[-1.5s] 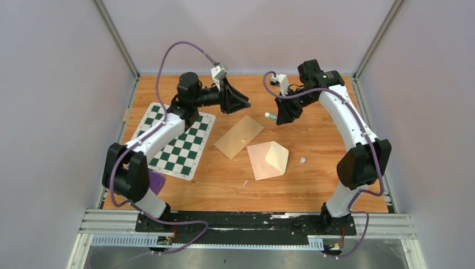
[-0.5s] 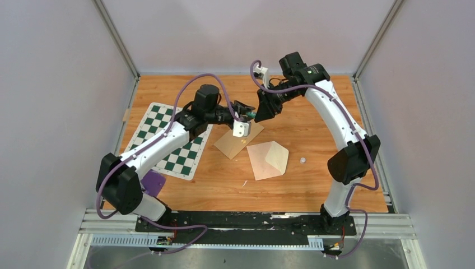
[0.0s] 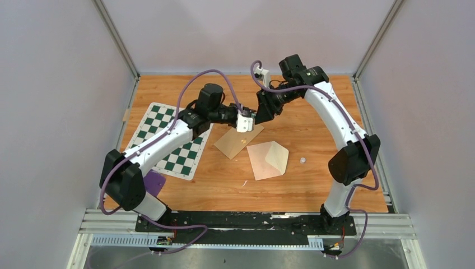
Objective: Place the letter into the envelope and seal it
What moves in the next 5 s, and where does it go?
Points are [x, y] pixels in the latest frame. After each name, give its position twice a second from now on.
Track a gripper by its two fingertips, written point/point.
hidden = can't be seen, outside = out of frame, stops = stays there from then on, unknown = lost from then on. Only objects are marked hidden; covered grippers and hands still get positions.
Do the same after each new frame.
green and white glue stick: [252, 115] [253, 132] [254, 149] stops
robot's left gripper: [256, 114]/[255, 118] [253, 143]/[255, 145] [255, 154]/[256, 154] stops
robot's right gripper: [256, 122]/[258, 119] [297, 128]/[299, 129] [296, 143]/[296, 143] [281, 149]/[281, 149] [269, 157]/[269, 157] [262, 161]/[262, 162] [264, 162]/[264, 162] [263, 161]/[263, 162] [262, 157]/[262, 158] [265, 161]/[265, 161] [265, 160]/[265, 161]

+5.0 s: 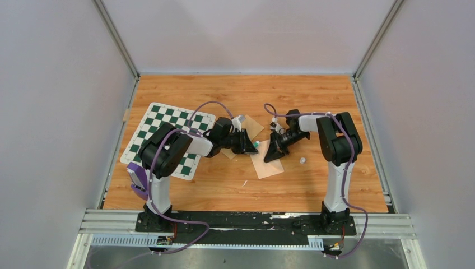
green and white glue stick: [254, 147] [258, 136] [261, 124] [257, 113] [257, 112] [257, 112] [257, 110] [258, 110] [259, 111] [267, 124] [263, 146]
robot's left gripper: [255, 152]/[257, 152] [256, 151]/[258, 151] [262, 129]/[264, 131] [259, 116]/[260, 119] [260, 115]/[260, 118] [263, 113]/[263, 117] [263, 111]/[264, 115] [263, 111]/[264, 115] [263, 111]/[264, 114] [240, 129]/[240, 129] [257, 140]/[257, 140]
robot's right gripper: [265, 161]/[265, 161] [266, 157]/[267, 157] [283, 97]/[288, 97] [267, 104]/[270, 103] [261, 111]/[264, 111] [259, 113]/[260, 113] [258, 111]/[260, 111] [258, 108]/[260, 108] [259, 108]/[261, 108] [267, 126]/[269, 123] [263, 149]/[265, 145]

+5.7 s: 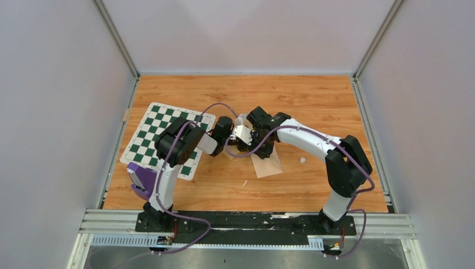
green and white glue stick: hidden hidden [266, 154] [267, 157] [266, 156] [264, 152] [264, 150] [265, 153] [267, 157] [265, 155] [261, 144]

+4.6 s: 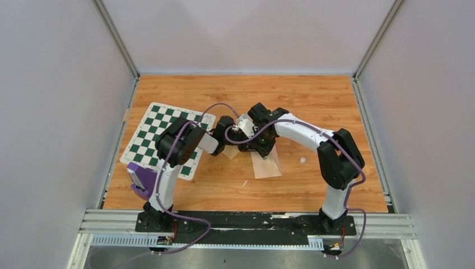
green and white glue stick: [264, 153] [260, 141] [260, 130] [265, 120] [266, 116] [260, 119] [260, 119] [259, 121] [257, 134] [255, 144] [256, 144]
robot's left gripper: [262, 149]/[262, 149] [263, 149]/[263, 149] [260, 140]/[262, 140] [257, 88]/[260, 91] [262, 115]/[262, 124] [260, 120]/[260, 124] [261, 119]/[262, 124] [261, 122]/[261, 125] [256, 141]/[257, 143] [256, 147]/[258, 147] [257, 148]/[259, 147]
robot's right gripper: [264, 156]/[265, 152] [262, 151]/[264, 147] [277, 122]/[280, 120] [278, 104]/[281, 104] [262, 116]/[264, 115] [258, 120]/[260, 119] [259, 119]/[261, 118] [258, 119]/[260, 118] [273, 130]/[274, 130] [272, 151]/[272, 151] [270, 157]/[270, 157]

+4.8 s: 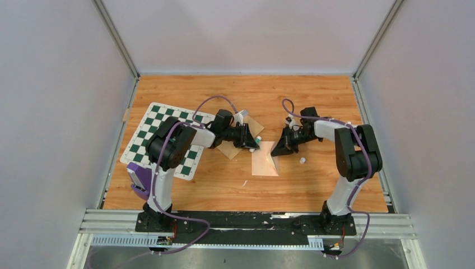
robot's right gripper: [271, 154]/[271, 154] [266, 160]/[266, 161] [265, 159]/[266, 160] [264, 159]/[265, 159] [263, 156]/[264, 156] [266, 160]/[266, 160] [267, 160]/[267, 160] [266, 144]/[267, 144] [272, 141]/[272, 141] [273, 150]/[274, 150] [266, 155]/[266, 156]

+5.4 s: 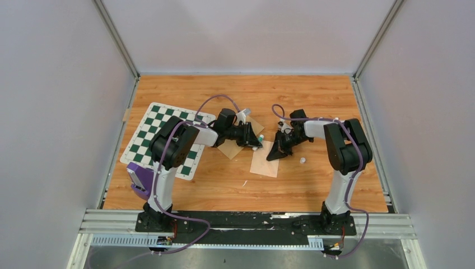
green and white glue stick: [258, 143] [258, 143] [258, 143] [258, 143] [258, 143] [258, 143] [259, 142] [259, 142] [255, 134] [245, 111] [234, 91]
robot's left gripper: [260, 147]/[262, 146] [260, 147]/[262, 146] [260, 147]/[262, 146] [260, 147]/[262, 146] [260, 147]/[262, 146] [260, 147]/[262, 146] [260, 147]/[262, 146] [260, 146]/[262, 145] [259, 141]/[261, 141] [245, 110]/[247, 109] [236, 91]/[238, 91]
robot's right gripper: [267, 159]/[267, 159] [265, 159]/[266, 159] [265, 159]/[265, 159] [266, 158]/[267, 158] [266, 158]/[267, 159] [266, 159]/[267, 159] [266, 159]/[267, 159] [266, 160]/[267, 160] [266, 159]/[267, 159] [268, 156]/[268, 155] [284, 68]/[286, 68]

